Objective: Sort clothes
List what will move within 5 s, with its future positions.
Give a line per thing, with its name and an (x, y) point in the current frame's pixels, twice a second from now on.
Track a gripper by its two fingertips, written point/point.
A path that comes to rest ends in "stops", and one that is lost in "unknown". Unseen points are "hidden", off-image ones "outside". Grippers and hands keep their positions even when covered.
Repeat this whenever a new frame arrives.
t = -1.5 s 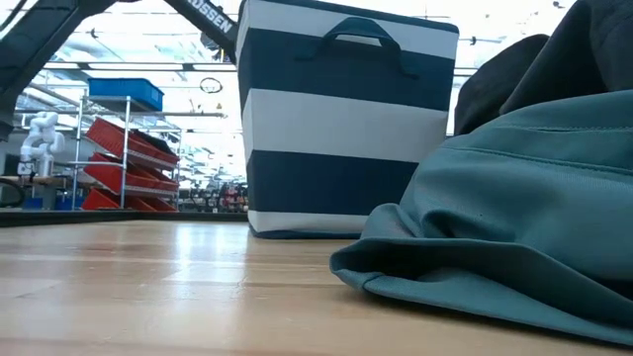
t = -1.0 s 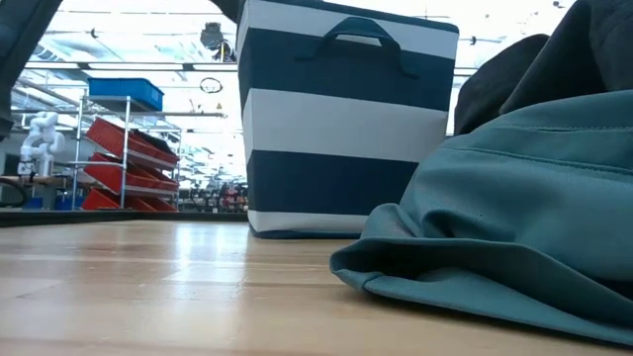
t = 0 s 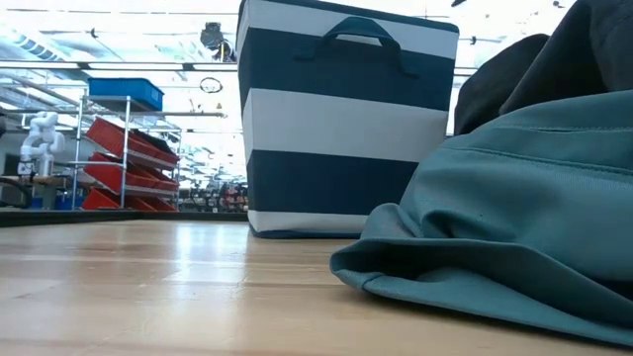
black garment: (569, 104) (569, 104) (569, 104) (570, 100) (556, 67) (548, 28) (540, 9) (534, 19) (533, 19) (531, 19) (524, 21)
robot gripper: (452, 6)/(485, 0) (510, 59)/(539, 54) (567, 113)/(593, 108) (581, 98)/(596, 94) outside outside outside outside outside outside outside

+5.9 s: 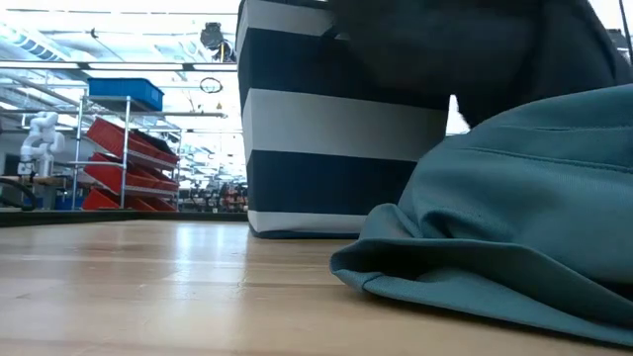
black garment: (485, 57) (350, 37) (385, 26) (394, 46) (399, 53) (397, 53) (394, 52) (417, 24) (400, 8) (391, 7) (405, 9)

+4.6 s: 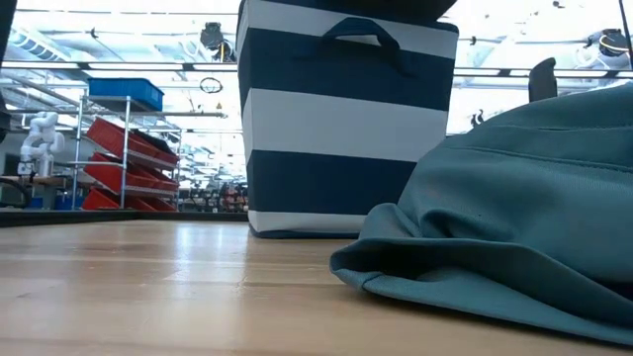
black garment: (391, 8) (410, 9) (410, 9) (410, 9) (411, 9) (415, 9) stops

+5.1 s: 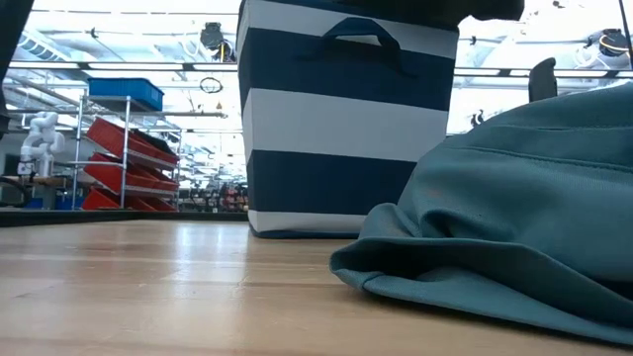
black garment: (420, 11) (435, 15) (368, 6) (356, 4) (395, 8) (331, 19) hidden hidden hidden hidden hidden
robot gripper: outside outside outside outside outside outside (297, 44)/(302, 44) (294, 72)/(299, 71) (292, 111)/(310, 107) (290, 73)/(316, 68) outside

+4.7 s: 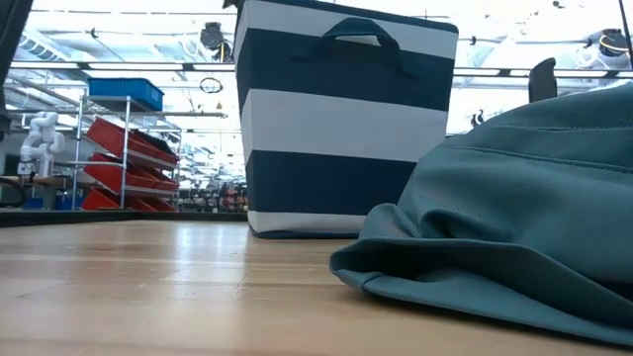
teal green trousers: (519, 222) (519, 222) (519, 222) (519, 222) (519, 222) (519, 222) (519, 222) (520, 214) (524, 194) (505, 177) (481, 162)

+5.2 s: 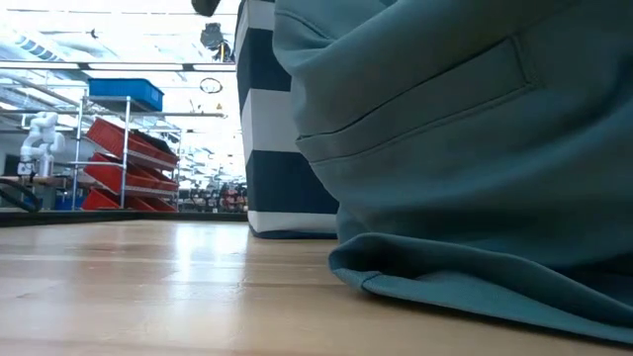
teal green trousers: (471, 155) (468, 151) (468, 151) (480, 151) (470, 163) (450, 190) (424, 202) (389, 197) (361, 186) (325, 178) (316, 178)

